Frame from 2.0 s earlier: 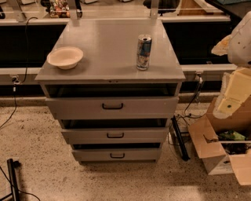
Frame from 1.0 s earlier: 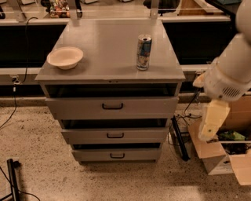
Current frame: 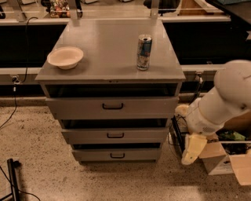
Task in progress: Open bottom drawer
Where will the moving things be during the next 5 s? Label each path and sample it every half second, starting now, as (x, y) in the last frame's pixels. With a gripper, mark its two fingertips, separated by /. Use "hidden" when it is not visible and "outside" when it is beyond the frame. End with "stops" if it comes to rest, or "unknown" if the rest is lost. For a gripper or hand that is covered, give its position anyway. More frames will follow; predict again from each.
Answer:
white gripper with yellow fingers: (176, 110)/(184, 163) (165, 117)/(173, 170) (155, 124)/(162, 176) (147, 129)/(153, 180) (146, 133)/(148, 178) (145, 139)/(147, 182) (144, 144)/(146, 186) (144, 145)/(144, 185) (146, 146)/(144, 185) (145, 146)/(143, 182) (142, 145)/(140, 179)

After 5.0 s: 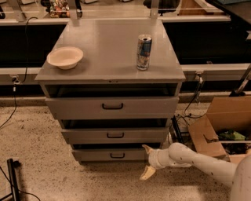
white gripper with yellow fingers: (142, 145)/(140, 179) (141, 147)/(140, 179) (141, 148)/(139, 179) (144, 147)/(141, 177) (145, 145)/(142, 174) (144, 146)/(141, 170) (143, 146)/(140, 166) (141, 149)/(139, 169) (137, 155)/(136, 174) (131, 153)/(132, 179) (127, 149)/(131, 184)

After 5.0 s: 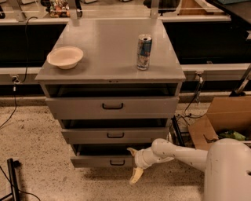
white gripper with yellow fingers: (127, 149)/(131, 184) (128, 150)/(130, 184) (126, 152)/(129, 185) (126, 155)/(127, 184) (125, 155)/(126, 183) (128, 154)/(129, 185) (129, 152)/(130, 185) (129, 151)/(130, 184) (129, 151)/(130, 181) (130, 152)/(130, 178) (130, 152)/(129, 174)

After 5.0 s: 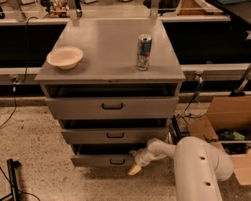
gray drawer with black handle: (116, 156) (116, 157) (116, 158) (116, 158) (116, 158) (116, 158) (116, 158) (116, 161) (116, 164) stops
white gripper with yellow fingers: (130, 152)/(129, 174) (129, 154)/(129, 172) (129, 154)/(130, 174) (129, 152)/(130, 177) (129, 150)/(131, 181) (130, 152)/(131, 180) (130, 157)/(129, 177) (129, 163)/(129, 177) (127, 169)/(128, 176) (126, 172)/(127, 177) (126, 166)/(128, 178)

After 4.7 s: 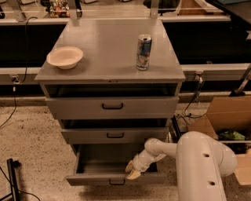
white gripper with yellow fingers: (126, 171)/(127, 178) (126, 164)/(129, 179) (126, 163)/(129, 176) (127, 165)/(129, 173) (128, 168)/(129, 169) (125, 170)/(126, 172) (124, 168)/(125, 170) (122, 167)/(123, 169) (122, 168)/(122, 170) (120, 174)/(121, 176) (119, 177)/(120, 179)

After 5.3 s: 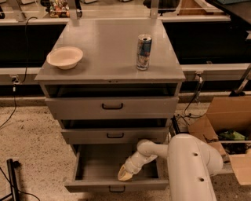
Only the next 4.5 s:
white gripper with yellow fingers: (118, 178)/(119, 180) (120, 177)/(121, 179) (122, 175)/(123, 177) (120, 173)/(122, 175) (118, 174)/(119, 177) (117, 176)/(118, 179) (116, 179)/(118, 181) (120, 178)/(121, 180) (122, 173)/(123, 175) (123, 169)/(124, 172)

